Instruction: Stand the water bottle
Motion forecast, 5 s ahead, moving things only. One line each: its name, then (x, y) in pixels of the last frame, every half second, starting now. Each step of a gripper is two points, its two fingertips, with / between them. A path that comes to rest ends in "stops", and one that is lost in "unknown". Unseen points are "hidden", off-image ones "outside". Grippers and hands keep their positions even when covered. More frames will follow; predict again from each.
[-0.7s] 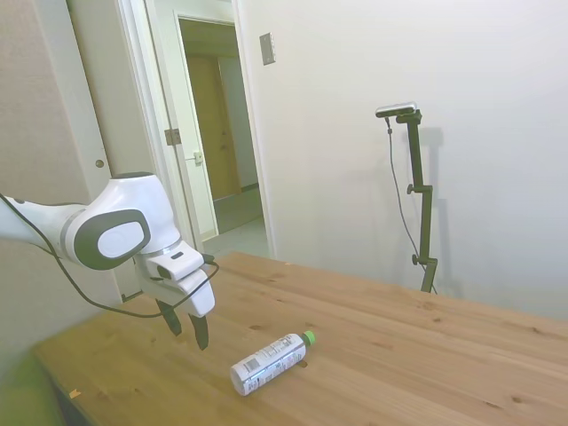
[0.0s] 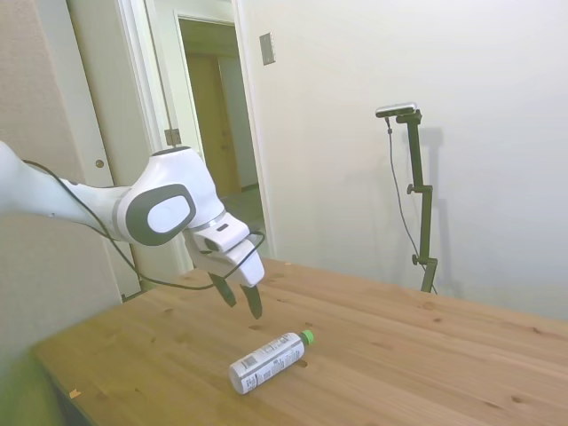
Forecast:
white water bottle with green cap: (271, 362) (271, 362) (270, 362) (268, 360) (266, 359) (265, 359) (260, 355) (275, 334) (305, 304) (323, 306) (335, 286)
gripper: (257, 314)/(234, 304) (303, 319)/(280, 307) (309, 332)/(287, 320) (313, 346)/(292, 333) (315, 342)/(294, 329) (309, 347)/(296, 339) (302, 345)/(297, 341) (297, 301)/(292, 296) (332, 271)/(328, 267) (340, 274)/(339, 269) (344, 247)/(343, 243)

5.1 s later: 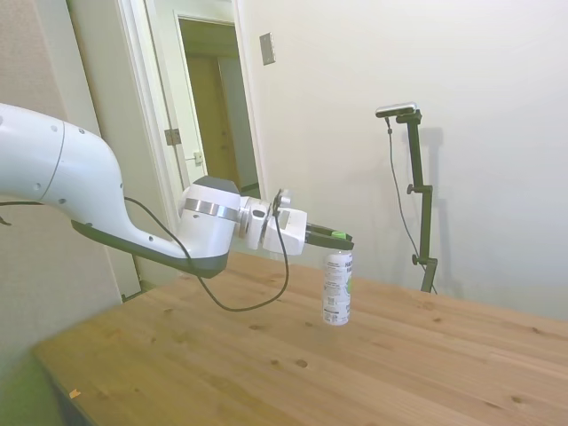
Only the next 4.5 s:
white water bottle with green cap: (337, 281) (361, 274) (379, 271) (387, 272) (391, 273) stops
gripper: (346, 245)/(345, 241) (374, 229)/(373, 226) (388, 238)/(386, 234) (391, 240)/(390, 237) (397, 243)/(395, 240) (398, 244)/(395, 240) (405, 248)/(401, 239) (373, 217)/(367, 204) (321, 235)/(313, 223) (268, 284)/(256, 271)

